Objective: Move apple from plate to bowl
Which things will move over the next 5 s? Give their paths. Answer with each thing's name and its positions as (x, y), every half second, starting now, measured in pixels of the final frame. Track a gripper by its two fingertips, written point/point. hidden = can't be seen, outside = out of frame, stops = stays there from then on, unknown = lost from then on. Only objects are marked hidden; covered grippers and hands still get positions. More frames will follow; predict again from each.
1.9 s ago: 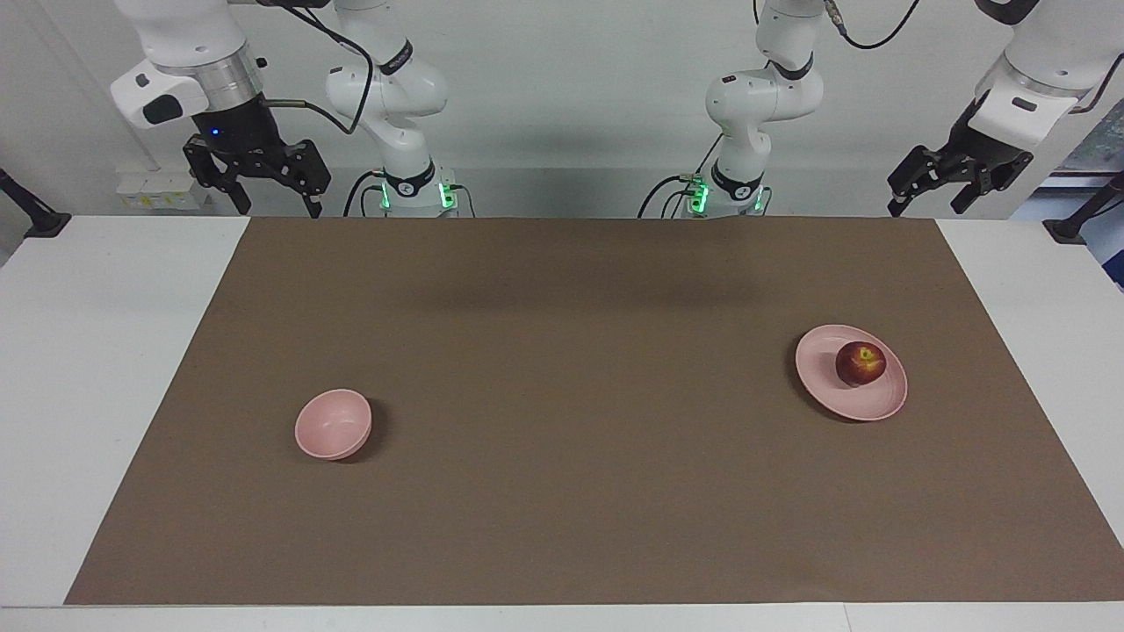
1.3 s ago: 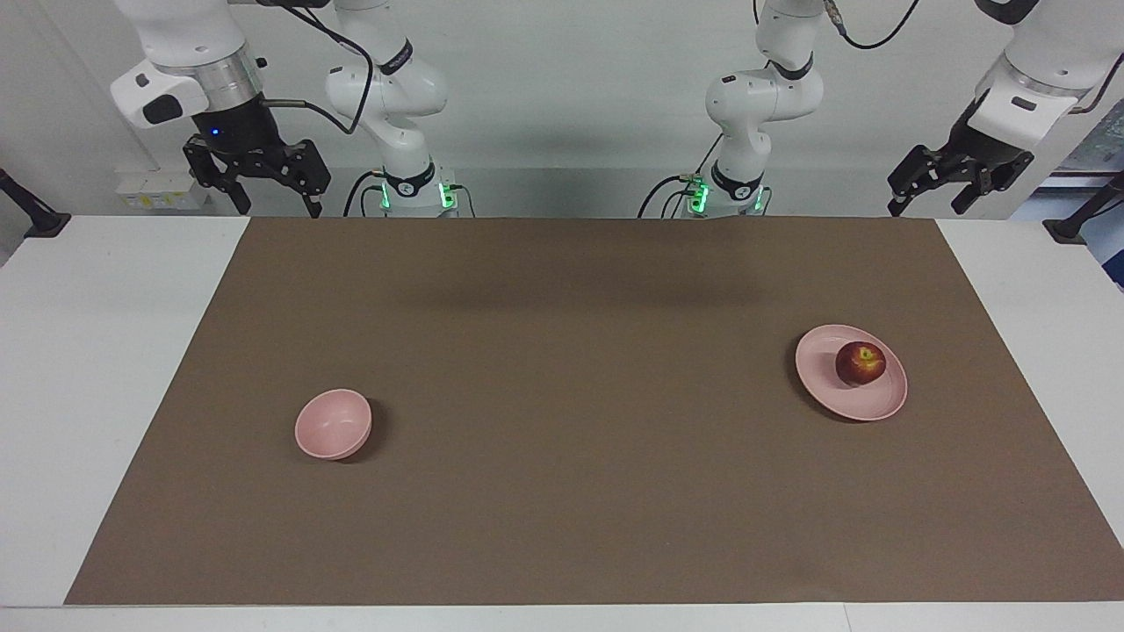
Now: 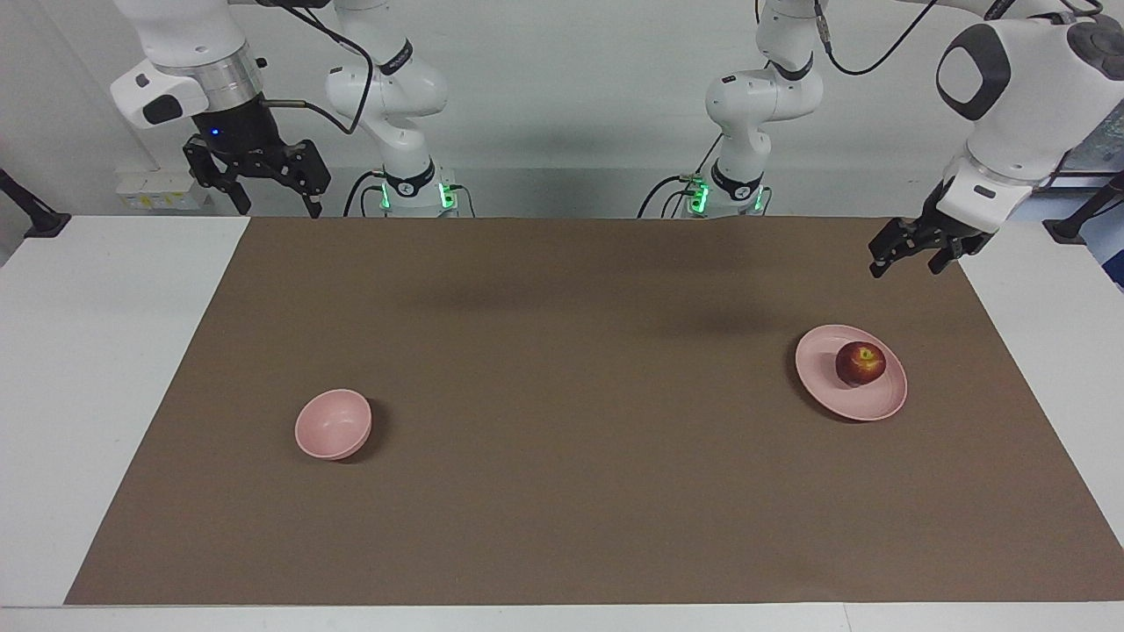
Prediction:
red apple: (861, 363) (861, 363) (861, 363) (866, 357) (890, 347) (883, 353) (875, 352) (836, 342) (775, 315) (664, 266) (599, 234)
robot's left gripper: (866, 308)/(917, 303) (846, 358)/(893, 353) (835, 369)/(880, 366) (841, 363)/(879, 360) (868, 350)/(910, 348) (856, 355)/(901, 353) (853, 357)/(895, 352) (806, 346)/(835, 336) (734, 312)/(755, 302) (656, 280)/(668, 253) (568, 241)/(580, 211)
robot's right gripper: (248, 209)/(314, 213) (246, 209)/(312, 213) (246, 209)/(312, 213) (246, 209)/(312, 213) (246, 209)/(312, 213) (246, 209)/(312, 213) (246, 209)/(312, 213) (246, 209)/(312, 213) (259, 210)/(324, 211) (324, 221)/(377, 216) (407, 219)/(453, 201)

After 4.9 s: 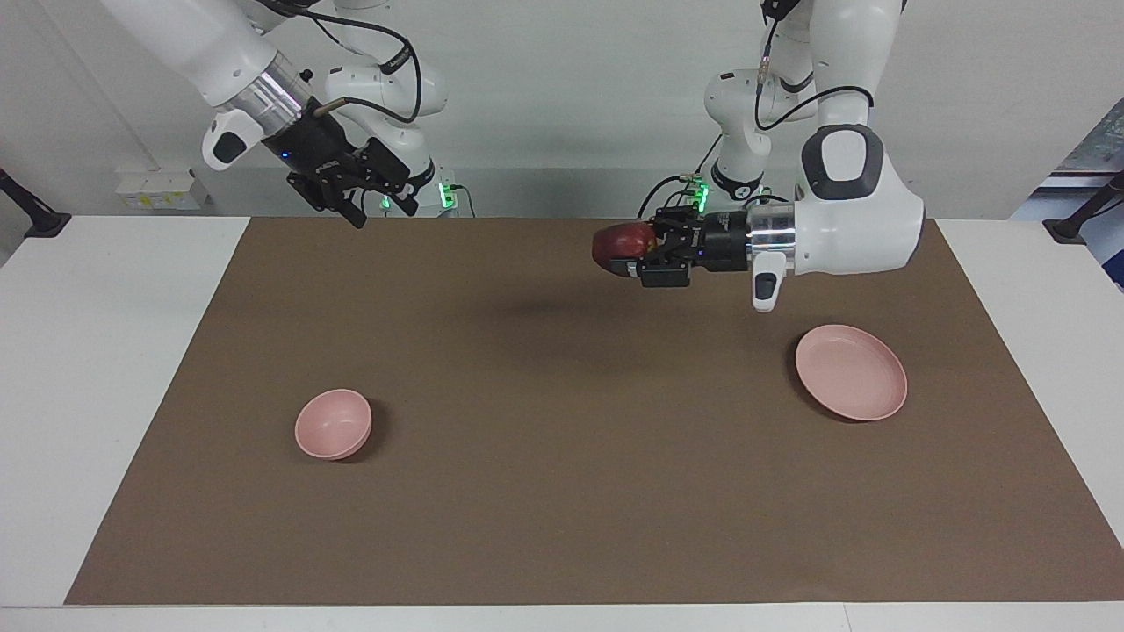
red apple: (623, 248) (533, 198) (520, 189) (509, 180) (495, 169) (493, 171) (473, 189) (421, 235) (366, 310) (340, 370) (328, 394)
robot's left gripper: (592, 254)/(604, 223) (516, 212)/(532, 180) (504, 203)/(518, 168) (486, 185)/(502, 150) (481, 184)/(496, 149) (481, 186)/(497, 148) (494, 223)/(508, 184) (521, 265)/(544, 237) (574, 308)/(598, 279) (665, 356)/(684, 323) (780, 377)/(781, 339)
robot's right gripper: (384, 222)/(430, 207) (449, 204)/(487, 174) (465, 187)/(491, 149) (483, 196)/(504, 160) (491, 193)/(512, 157) (494, 191)/(512, 159) (478, 203)/(494, 174) (411, 242)/(434, 224) (355, 317)/(390, 316) (316, 379)/(360, 382) (304, 410)/(350, 413)

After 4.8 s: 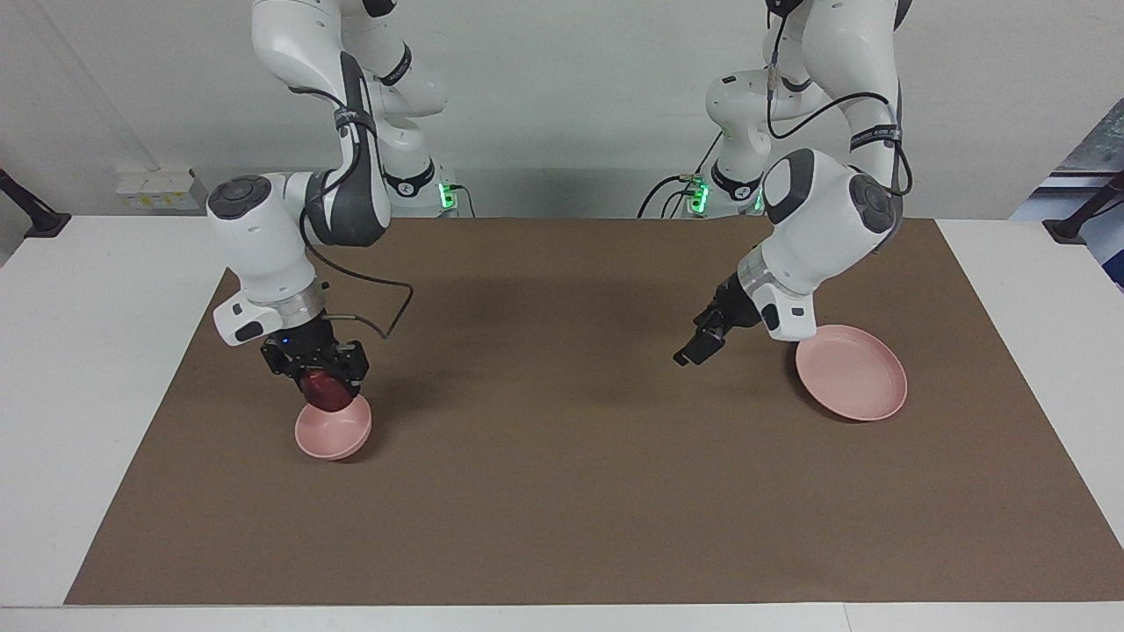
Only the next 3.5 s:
red apple: (328, 386) (327, 405) (324, 424) (326, 430) (344, 420) stops
robot's left gripper: (712, 370)/(724, 334) (850, 375)/(840, 335) (844, 361)/(837, 322) (852, 353)/(869, 325) (862, 321)/(902, 310) (870, 299)/(919, 297) (874, 249)/(932, 250) (883, 224)/(941, 225)
robot's right gripper: (304, 399)/(350, 403) (303, 422)/(350, 425) (303, 423)/(350, 425) (298, 419)/(353, 422) (280, 408)/(339, 412) (261, 331)/(324, 336) (248, 234)/(314, 240) (262, 211)/(326, 214)

